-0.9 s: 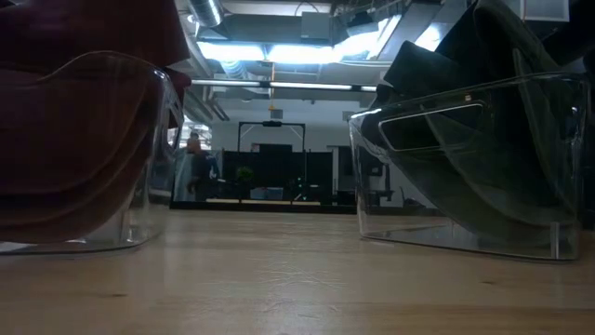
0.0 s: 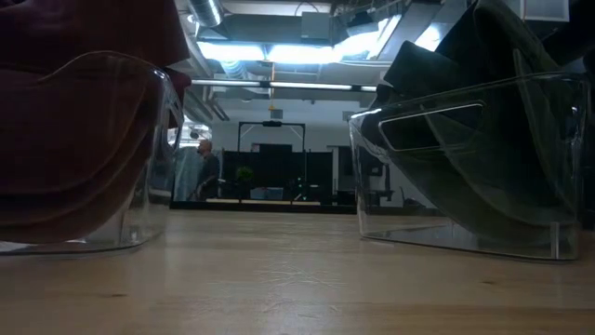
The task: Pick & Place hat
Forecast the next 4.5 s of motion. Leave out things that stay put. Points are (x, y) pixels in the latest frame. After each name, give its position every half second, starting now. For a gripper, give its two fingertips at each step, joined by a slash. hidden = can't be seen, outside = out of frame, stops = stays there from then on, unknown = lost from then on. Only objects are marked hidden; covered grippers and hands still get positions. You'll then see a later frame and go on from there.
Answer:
robot's left gripper: (174, 21)/(169, 9) (169, 63)/(171, 55) (164, 82)/(167, 76) (165, 115)/(168, 110) (164, 130)/(167, 123) stops

